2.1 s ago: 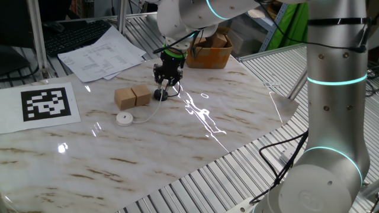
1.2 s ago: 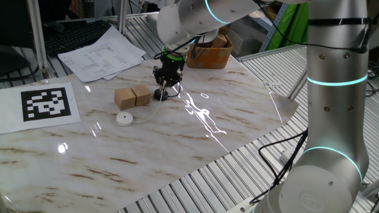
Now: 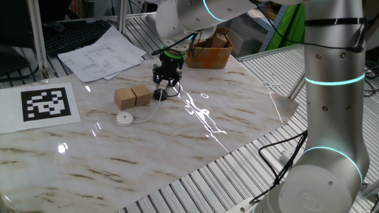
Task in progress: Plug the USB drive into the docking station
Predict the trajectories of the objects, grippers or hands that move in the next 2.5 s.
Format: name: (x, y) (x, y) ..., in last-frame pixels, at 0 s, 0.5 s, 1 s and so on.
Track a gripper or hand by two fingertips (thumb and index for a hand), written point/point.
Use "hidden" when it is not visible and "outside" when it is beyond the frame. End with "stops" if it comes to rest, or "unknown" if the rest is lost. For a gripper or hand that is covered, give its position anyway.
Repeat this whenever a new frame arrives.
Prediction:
human hand: outside outside outside outside (80, 9)/(81, 17) (97, 17)/(94, 26)
gripper: (161, 89)/(163, 90) (158, 83)/(167, 85) (162, 79)/(168, 80) (171, 82)/(171, 82) (173, 85)/(173, 85) (173, 86)/(173, 86)

